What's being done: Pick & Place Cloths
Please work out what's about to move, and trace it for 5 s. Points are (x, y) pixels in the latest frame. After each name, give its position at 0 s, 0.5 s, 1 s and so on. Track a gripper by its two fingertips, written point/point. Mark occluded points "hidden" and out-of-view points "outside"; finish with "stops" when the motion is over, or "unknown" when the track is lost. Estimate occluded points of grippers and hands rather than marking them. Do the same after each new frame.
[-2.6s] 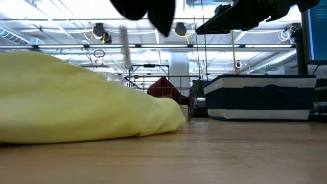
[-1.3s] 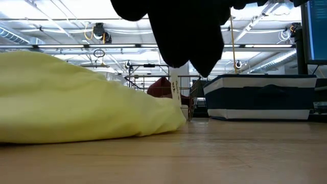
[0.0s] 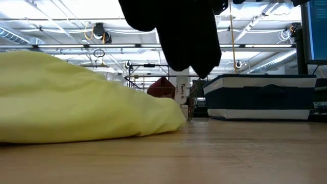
black cloth with tag: (176, 25) (181, 20) (181, 22) (181, 23) (179, 8) (174, 14) (169, 36) (166, 61) (163, 87) (162, 93) (162, 93)
robot's left gripper: outside outside (176, 0)/outside (122, 16)/(121, 10) (95, 20)/(95, 18) (79, 26)/(79, 24) (78, 34)/(77, 31) (83, 26)/(82, 22) (81, 25)/(79, 21) stops
robot's right gripper: outside outside/(179, 9) (178, 8)/(178, 9) (180, 10)/(180, 10) outside outside (170, 24)/(170, 24) (159, 59)/(160, 59) (165, 88)/(165, 88) (162, 88)/(163, 87) (165, 83)/(170, 81)

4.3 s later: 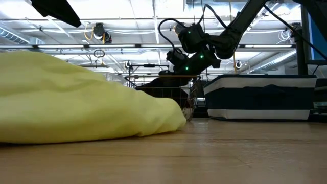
yellow cloth: (72, 103) (72, 103) (72, 103) (72, 103) (72, 103) (72, 104) (72, 106) (104, 110) (137, 114) (152, 116) (138, 100)
robot's left gripper: (81, 25)/(79, 21) (81, 25)/(79, 21) (78, 22)/(76, 17) (67, 8)/outside (66, 28)/(60, 20) (81, 51)/(76, 46) (98, 76)/(95, 72) (123, 139)/(123, 146) (147, 146)/(147, 147) (166, 138)/(166, 138) (173, 84)/(173, 83)
robot's right gripper: (164, 88)/(164, 88) (161, 87)/(165, 85) (167, 66)/(172, 66) (176, 20)/(176, 26) (197, 18)/(191, 25) (198, 18)/(192, 26) (198, 18)/(192, 26) (198, 18)/(192, 26) (198, 18)/(192, 26) (197, 17)/(192, 26) outside/(185, 1)

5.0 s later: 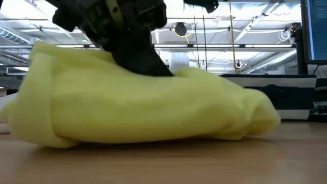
yellow cloth: (138, 100) (146, 69) (155, 39) (161, 21) (159, 24) (149, 29) (148, 30) (155, 36) (186, 31) (226, 24) (234, 35)
robot's left gripper: (173, 84)/(173, 83) (175, 19)/(175, 18) outside outside outside outside outside outside outside (123, 11)/outside (119, 11)/outside
robot's right gripper: outside/(185, 1) outside outside outside outside outside/(169, 6) (169, 3)/(168, 6) (169, 10)/(169, 11) (195, 0)/(196, 0) outside (232, 11)/(233, 10)

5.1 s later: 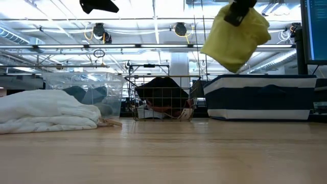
yellow cloth: (236, 37) (248, 56) (254, 67) hidden hidden hidden (253, 84) (253, 83) hidden hidden hidden
robot's left gripper: (119, 10)/outside (118, 9)/outside (118, 9)/outside (120, 6)/outside (121, 5)/outside (121, 5)/outside (121, 5)/outside (121, 5)/outside (121, 5)/outside (120, 5)/outside (91, 37)/(92, 23)
robot's right gripper: (234, 15)/(235, 13) (241, 35)/(242, 33) (247, 58)/(247, 56) (244, 70)/(245, 69) (240, 86)/(241, 85) (238, 87)/(241, 82) (239, 80)/(244, 75) (240, 74)/(246, 70) (235, 66)/(242, 66) (231, 60)/(233, 62) (223, 41)/(223, 41)

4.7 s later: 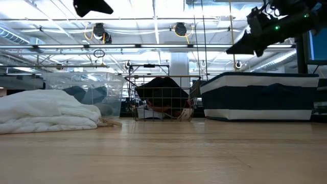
white cloth: (42, 112) (42, 112) (42, 112) (42, 112) (43, 112) (50, 112) (57, 112) (62, 111) (67, 110) (66, 105) (106, 69)
robot's left gripper: (115, 10)/outside (71, 55)/(74, 46) (24, 70)/(29, 66) outside outside outside (26, 101)/(6, 116) (39, 113)/(21, 129) (37, 127)/(33, 131) (31, 113)/(29, 113) (87, 7)/(86, 7)
robot's right gripper: (227, 53)/(227, 53) (223, 40)/(223, 40) (223, 38)/(223, 38) (223, 38)/(223, 38) (222, 34)/(222, 34) (222, 34)/(222, 34) (222, 34)/(222, 34) (223, 32)/(223, 32) (222, 31)/(222, 31) (222, 24)/(222, 24) outside

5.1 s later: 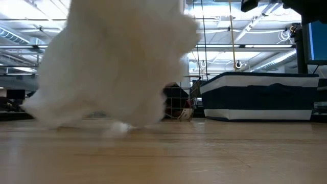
white cloth: (113, 62) (168, 21) (173, 23) (175, 25) (168, 19) (184, 19) (183, 17) (180, 20) (179, 19) (183, 27) (196, 23)

